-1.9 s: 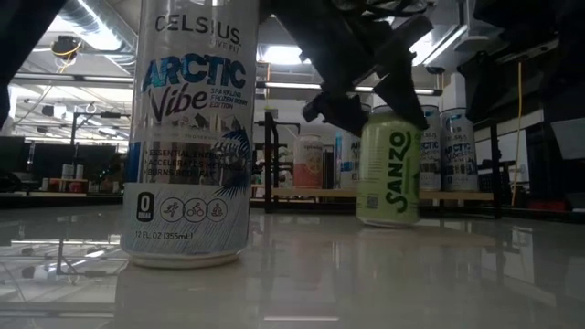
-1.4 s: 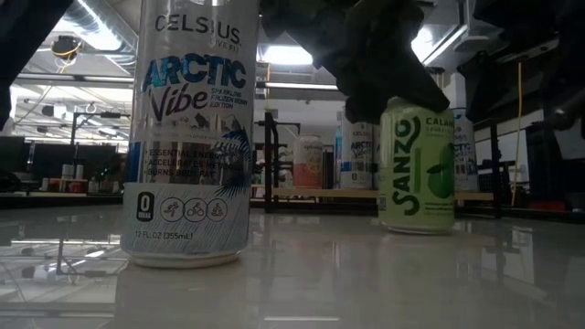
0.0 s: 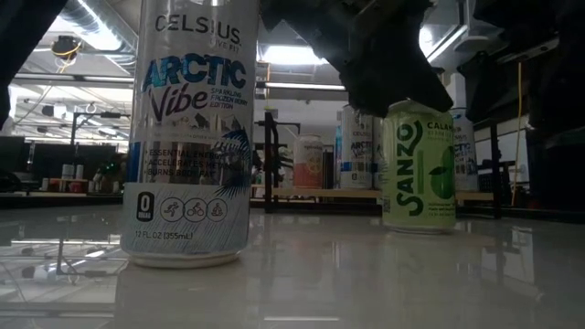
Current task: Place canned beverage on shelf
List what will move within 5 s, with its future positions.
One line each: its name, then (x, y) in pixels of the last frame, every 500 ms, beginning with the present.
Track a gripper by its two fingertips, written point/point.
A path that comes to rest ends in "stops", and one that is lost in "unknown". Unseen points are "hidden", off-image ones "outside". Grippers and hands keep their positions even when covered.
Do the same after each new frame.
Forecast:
green Sanzo can: (419, 166) (419, 166) (419, 166) (419, 166) (419, 166) (419, 166) (419, 166) (422, 165) (423, 165) (413, 168) (385, 176)
left gripper: (384, 118)/(451, 109) (385, 116)/(452, 116) (383, 120)/(454, 113) (383, 119)/(454, 112) (384, 119)/(454, 111) (381, 126)/(453, 121) (382, 123)/(453, 120) (384, 120)/(455, 117) (385, 120)/(453, 117) (380, 125)/(440, 125) (370, 114)/(416, 113)

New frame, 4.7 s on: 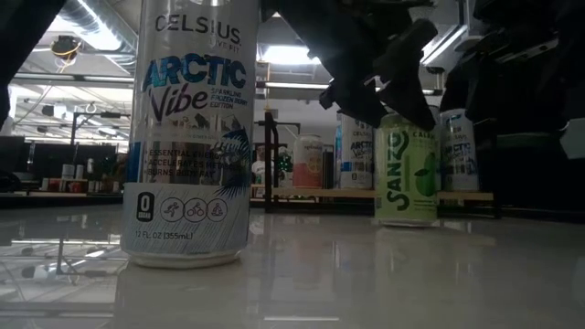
green Sanzo can: (407, 169) (371, 180) (334, 191) (319, 196) stops
left gripper: (378, 128)/(433, 130) (365, 104)/(405, 102) (352, 81)/(377, 73) (341, 80)/(359, 71) (330, 94)/(349, 85) (320, 109)/(339, 99) (305, 132)/(324, 124) (288, 160)/(307, 156) (265, 143)/(282, 145) (223, 88)/(244, 88) (190, 71)/(212, 70)
right gripper: (468, 117)/(475, 122) (468, 117)/(475, 122) (468, 117)/(475, 122) (468, 117)/(475, 122) (468, 117)/(475, 122) (468, 117)/(475, 122) (453, 101)/(460, 105) (427, 73)/(435, 77) (402, 65)/(410, 69) (349, 107)/(356, 111) (323, 150)/(330, 149)

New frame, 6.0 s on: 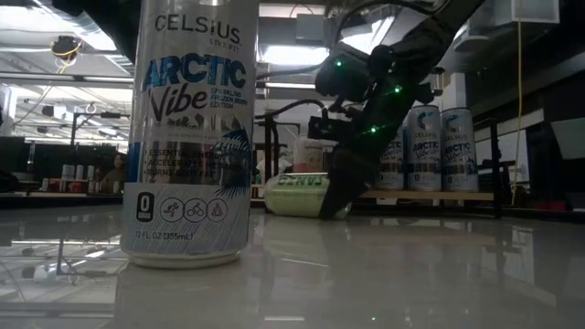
green Sanzo can: (308, 196) (305, 196) (297, 193) (283, 186) (262, 159) (237, 119) (226, 89) (224, 78) stops
left gripper: (151, 78)/(174, 73) (151, 78)/(174, 73) (151, 78)/(174, 73) (151, 78)/(174, 73) (155, 79)/(181, 73) (163, 82)/(194, 73) (170, 85)/(202, 73) (179, 87)/(209, 71) (187, 87)/(215, 69) (194, 87)/(215, 67) (197, 87)/(215, 66)
right gripper: (322, 219)/(331, 206) (310, 214)/(321, 201) (297, 206)/(310, 194) (281, 195)/(296, 183) (259, 163)/(274, 157) (234, 117)/(246, 119) (224, 86)/(236, 94) (223, 75)/(234, 86) stops

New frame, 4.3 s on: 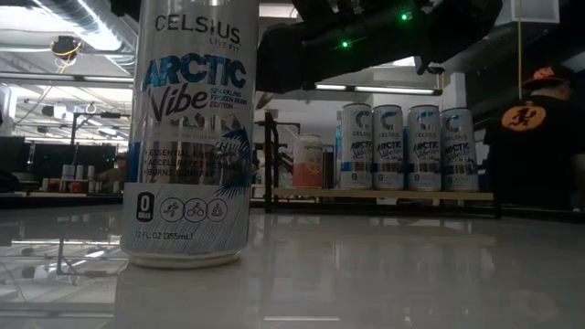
green Sanzo can: (224, 78) (224, 78) (224, 78) (224, 77) (233, 68) (273, 40) (304, 58) (308, 113) (305, 144) (308, 155) (309, 156)
left gripper: (192, 87)/(215, 69) (197, 87)/(215, 66) (197, 87)/(215, 66) (197, 86)/(216, 65) (210, 74)/(227, 52) (256, 42)/(270, 22) (293, 56)/(316, 43) (301, 112)/(317, 111) (299, 145)/(311, 147) (301, 155)/(313, 158) (302, 155)/(314, 159)
right gripper: (223, 75)/(234, 86) (223, 75)/(234, 86) (223, 73)/(234, 88) (230, 74)/(240, 93) (271, 81)/(280, 95) (367, 67)/(379, 75) (427, 57)/(434, 60) (435, 82)/(441, 86) stops

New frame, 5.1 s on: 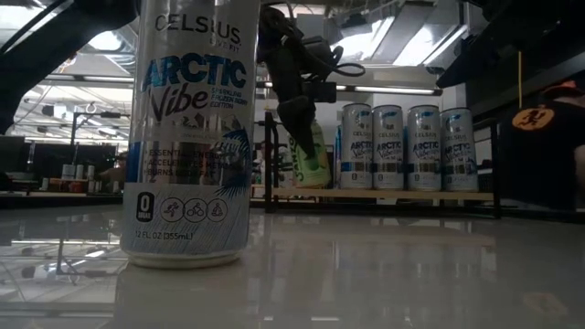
left gripper: (302, 155)/(314, 159) (303, 155)/(315, 159) (302, 155)/(315, 160) (305, 152)/(317, 156) (307, 149)/(317, 153) (306, 149)/(315, 154) (304, 150)/(312, 154) (307, 151)/(314, 155) (312, 152)/(321, 156) (307, 104)/(314, 107) outside

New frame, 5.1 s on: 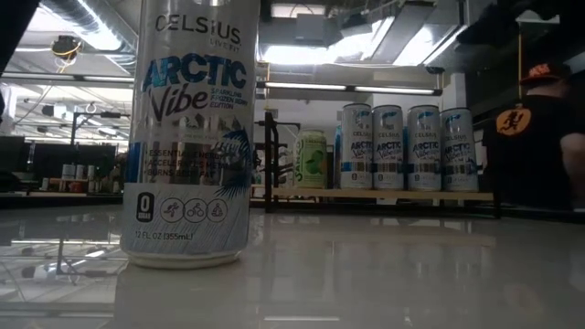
Celsius Arctic Vibe can: (192, 114) (192, 114) (192, 114) (192, 114) (192, 114) (192, 114) (192, 114) (199, 114) (234, 111) (311, 101) (316, 119)
left gripper: outside outside outside outside outside outside outside outside (239, 10)/(262, 11) (299, 41)/(323, 40) (309, 78)/(324, 80)

